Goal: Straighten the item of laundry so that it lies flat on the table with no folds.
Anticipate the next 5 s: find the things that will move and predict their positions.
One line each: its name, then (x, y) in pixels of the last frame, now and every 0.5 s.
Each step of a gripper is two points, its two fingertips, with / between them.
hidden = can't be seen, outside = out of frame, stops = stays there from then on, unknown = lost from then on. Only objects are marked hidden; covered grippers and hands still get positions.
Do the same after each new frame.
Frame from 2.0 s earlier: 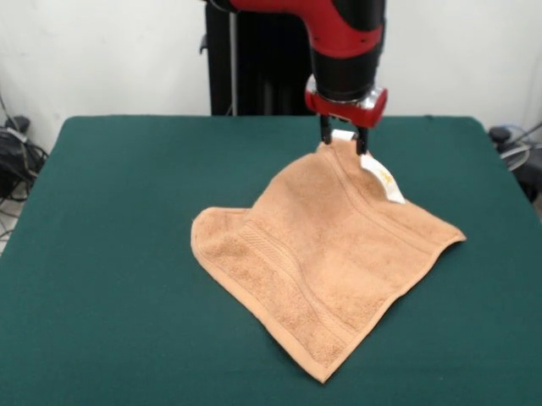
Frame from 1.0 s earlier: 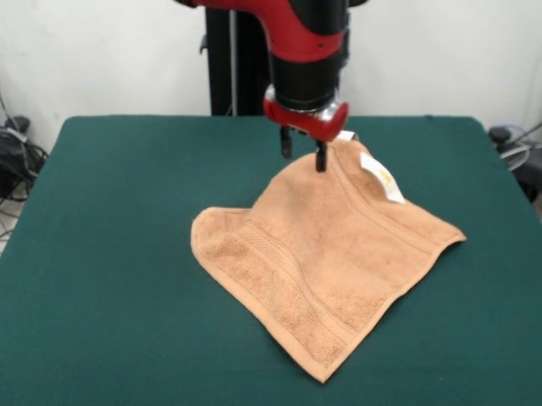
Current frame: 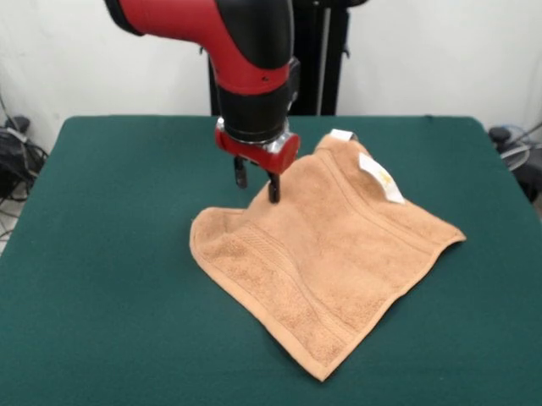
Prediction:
peach towel: (324, 250) (321, 250) (313, 250) stops
gripper: (272, 199)/(247, 188) (251, 212)/(228, 201) (237, 215)/(214, 204) (211, 192)/(187, 180) (208, 148)/(182, 136) (204, 158)/(178, 146) (209, 169)/(184, 156) (206, 202)/(182, 189) (204, 230)/(180, 217) (213, 240)/(188, 227) (219, 250)/(194, 237)

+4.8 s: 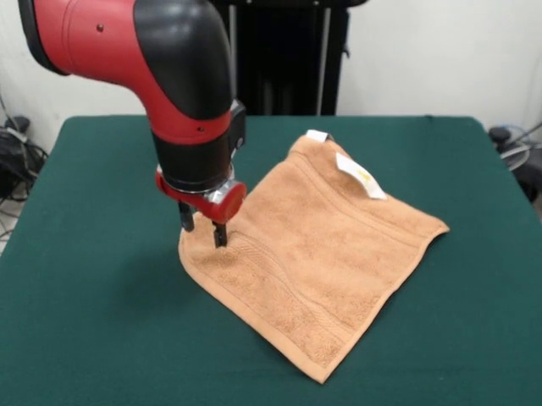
peach towel: (309, 250) (309, 251) (308, 251) (308, 251) (302, 254) (289, 261) (269, 272) (250, 283) (241, 289) stops
gripper: (219, 247)/(194, 235) (217, 257)/(195, 245) (202, 253)/(202, 253) (199, 254)/(199, 254) (189, 262)/(189, 262) (171, 284)/(171, 284) (151, 303)/(151, 303) (129, 328)/(129, 328) (124, 335)/(124, 335) (128, 327)/(128, 327) (129, 287)/(129, 287)

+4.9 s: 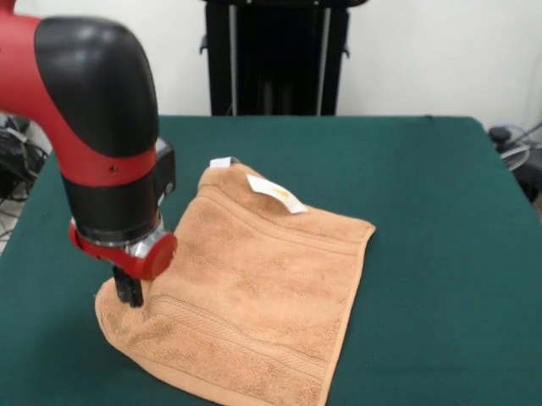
gripper: (130, 319)/(130, 319) (123, 275)/(123, 275) (106, 243)/(106, 243) (134, 235)/(134, 235) (204, 231)/(204, 231) (243, 228)/(243, 228) (244, 229)/(244, 229) (263, 234)/(263, 234) (310, 240)/(310, 240) (326, 245)/(326, 245) (323, 261)/(323, 261)

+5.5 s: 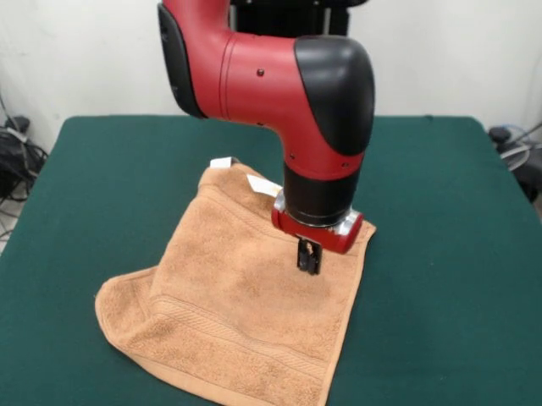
peach towel: (241, 289) (241, 289) (241, 289) (242, 289) (243, 289) (246, 289) (261, 286) (310, 269) (335, 259) stops
gripper: (309, 272)/(309, 272) (308, 272)/(308, 272) (309, 272)/(309, 272) (309, 273)/(309, 273) (310, 272)/(310, 272) (314, 271)/(314, 271) (325, 266)/(325, 266) (374, 244)/(374, 244) (430, 210)/(430, 210) (419, 196)/(419, 196) (370, 191)/(370, 191)

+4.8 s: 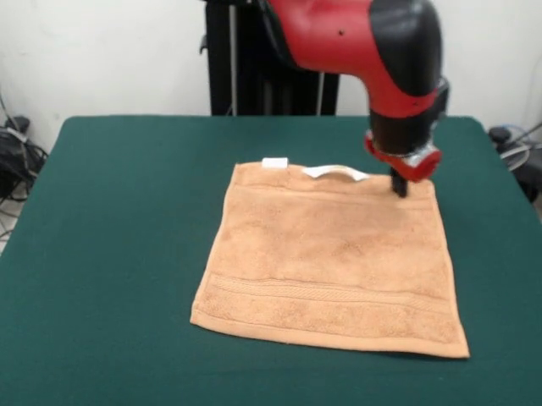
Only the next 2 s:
gripper: (403, 194)/(403, 194) (328, 177)/(328, 177) (311, 115)/(311, 115) (291, 78)/(291, 78) (187, 96)/(187, 96)

